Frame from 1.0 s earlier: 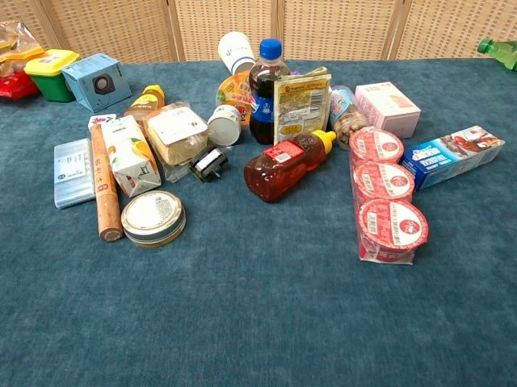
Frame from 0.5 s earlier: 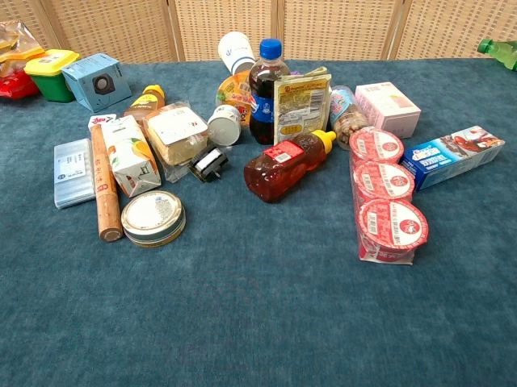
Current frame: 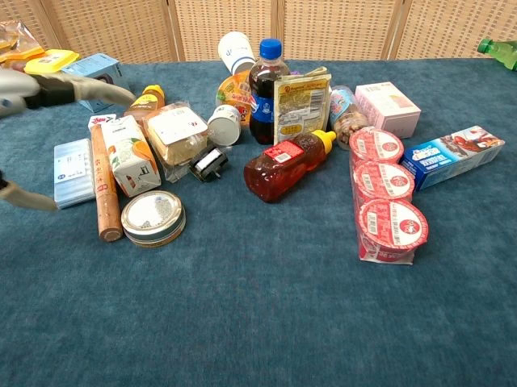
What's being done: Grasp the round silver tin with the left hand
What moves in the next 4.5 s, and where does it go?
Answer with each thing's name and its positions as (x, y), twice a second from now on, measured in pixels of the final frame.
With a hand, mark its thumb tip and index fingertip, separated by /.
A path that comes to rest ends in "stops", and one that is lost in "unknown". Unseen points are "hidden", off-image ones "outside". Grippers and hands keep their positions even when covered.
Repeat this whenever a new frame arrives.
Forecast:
round silver tin: (153, 219) (153, 219) (153, 219) (153, 219) (153, 219) (153, 219) (153, 219) (155, 216) (168, 176) (171, 114)
left robot hand: (56, 206)/(134, 99) (105, 233)/(182, 135) (124, 241)/(204, 150) (120, 249)/(197, 162) (130, 248)/(208, 166) (134, 248)/(202, 186) (135, 244)/(186, 202) (136, 237)/(177, 199) (149, 198)/(189, 156) (149, 139)/(188, 90)

